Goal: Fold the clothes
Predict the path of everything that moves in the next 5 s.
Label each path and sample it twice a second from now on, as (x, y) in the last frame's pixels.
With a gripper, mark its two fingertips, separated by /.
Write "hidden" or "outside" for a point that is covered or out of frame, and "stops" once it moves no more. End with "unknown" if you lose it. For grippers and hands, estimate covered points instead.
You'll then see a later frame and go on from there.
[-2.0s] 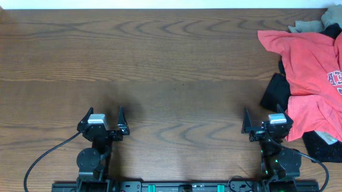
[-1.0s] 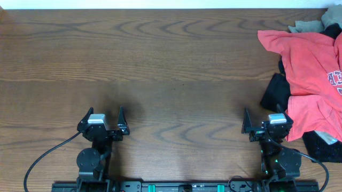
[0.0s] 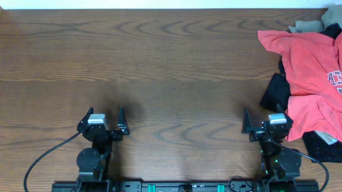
red t-shirt: (314, 77) (314, 77) (314, 77) (314, 77) (314, 77) (314, 77) (314, 77) (314, 77) (314, 77) (304, 78) (287, 78)
robot's left gripper: (93, 109)/(122, 109) (93, 109)/(122, 109) (93, 109)/(122, 109) (93, 109)/(122, 109) (96, 110)/(123, 109) (97, 105)/(124, 102) (100, 109)/(126, 104) (98, 104)/(125, 99) (99, 104)/(125, 99) (99, 102)/(126, 97) (99, 100)/(125, 95)
robot's right gripper: (246, 109)/(276, 105) (246, 109)/(276, 105) (246, 109)/(276, 105) (246, 109)/(276, 105) (246, 109)/(276, 105) (247, 108)/(276, 106) (260, 111)/(288, 117) (274, 104)/(301, 114) (293, 106)/(307, 115) (286, 82)/(286, 82) (192, 84)/(192, 83)

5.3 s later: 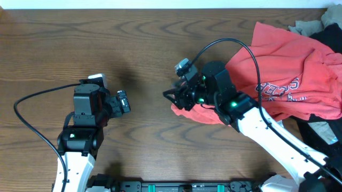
red t-shirt: (277, 79) (271, 83) (271, 83) (270, 81) (215, 79) (180, 79) (181, 79) (175, 78) (171, 78) (170, 78) (169, 81)
robot's left gripper: (99, 98)/(125, 93) (111, 99)/(135, 92) (157, 108)/(176, 106) (192, 114)/(194, 113) (117, 63)/(118, 63) (108, 97)/(126, 82) (154, 119)/(169, 112) (127, 110)/(128, 109) (96, 114)/(115, 96) (127, 128)/(144, 113) (138, 122)/(139, 122)
robot's right gripper: (163, 94)/(174, 84) (216, 83)/(241, 82) (247, 90)/(271, 97) (246, 92)/(271, 99) (249, 95)/(274, 103) stops

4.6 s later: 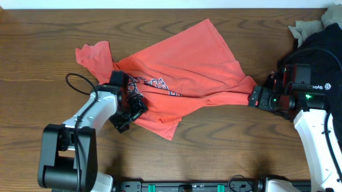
red t-shirt: (170, 78) (168, 82) (167, 87) (166, 88) (167, 89) (166, 89) (161, 89) (154, 90) (150, 89) (150, 89) (154, 90)
robot's left gripper: (130, 127)/(146, 113) (136, 125)/(136, 125) (96, 123)/(97, 122) (86, 128)/(86, 128) (85, 128)/(85, 128) (84, 127)/(85, 127) (83, 125)/(84, 124) (82, 122)/(82, 121) (81, 119)/(81, 119) (79, 117)/(80, 116) (79, 116)/(79, 115)
robot's right gripper: (249, 97)/(275, 104) (249, 97)/(275, 105) (246, 100)/(271, 107) (243, 105)/(264, 114) (242, 80)/(262, 88) (234, 91)/(236, 92) (242, 63)/(242, 63) (238, 65)/(238, 65) (233, 54)/(233, 54) (236, 77)/(236, 77) (229, 61)/(230, 61)

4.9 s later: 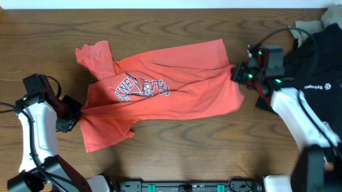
red t-shirt: (154, 91) (151, 89) (151, 89) (151, 89) (151, 87) (153, 82) (169, 76) (172, 76) (172, 77) (172, 75) (173, 73)
robot's left gripper: (79, 116)/(80, 116) (79, 116)/(79, 115) (79, 116)/(79, 115) (79, 116)/(79, 115) (79, 115)/(80, 115) (70, 82)/(71, 81) (48, 51)/(48, 50) (102, 78)/(117, 69) (132, 95)/(147, 90) (144, 95)/(144, 94) (128, 80)/(129, 80)
robot's right gripper: (232, 69)/(232, 69) (219, 74)/(238, 82) (232, 84)/(251, 93) (231, 86)/(243, 91) (236, 93)/(236, 93) (257, 59)/(257, 59) (285, 32)/(285, 32) (276, 46)/(276, 46) (276, 47)/(276, 47) stops

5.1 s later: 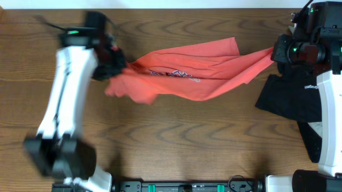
red t-shirt: (176, 70) (164, 68) (159, 58) (172, 36) (169, 27) (173, 47) (176, 70) (172, 73) (169, 70) (166, 67) (165, 67)
robot's left gripper: (120, 72)/(121, 72) (40, 45)/(41, 45) (42, 27)/(42, 27) outside outside (93, 65)/(93, 65) (96, 111)/(96, 111) (78, 112)/(78, 111) (73, 85)/(73, 84) (90, 72)/(90, 72) (89, 75)/(98, 67)
robot's right gripper: (277, 49)/(277, 49) (295, 36)/(295, 36) (295, 31)/(295, 31) outside outside (277, 63)/(277, 63) (261, 108)/(261, 108) (262, 117)/(262, 117) (253, 85)/(253, 85) (247, 70)/(247, 70) (243, 72)/(251, 74)

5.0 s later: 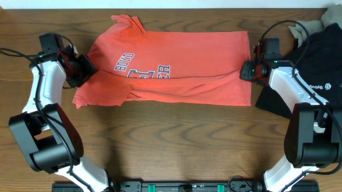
robot's left gripper: (90, 77)/(99, 69) (113, 93)/(125, 88) (121, 98)/(126, 97) (119, 82)/(120, 82) (112, 73)/(128, 70) (97, 88)/(113, 82) (99, 97)/(114, 91) (99, 97)/(114, 91) (100, 100)/(115, 94) (100, 105)/(115, 99) (100, 106)/(115, 100)
robot's right gripper: (243, 73)/(251, 76) (239, 90)/(246, 92) (240, 91)/(246, 93) (240, 91)/(246, 93) (240, 91)/(246, 93) (238, 81)/(248, 83) (237, 66)/(248, 68) (240, 68)/(240, 68) (250, 61)/(250, 61) (242, 69)/(251, 74) (236, 84)/(243, 86)

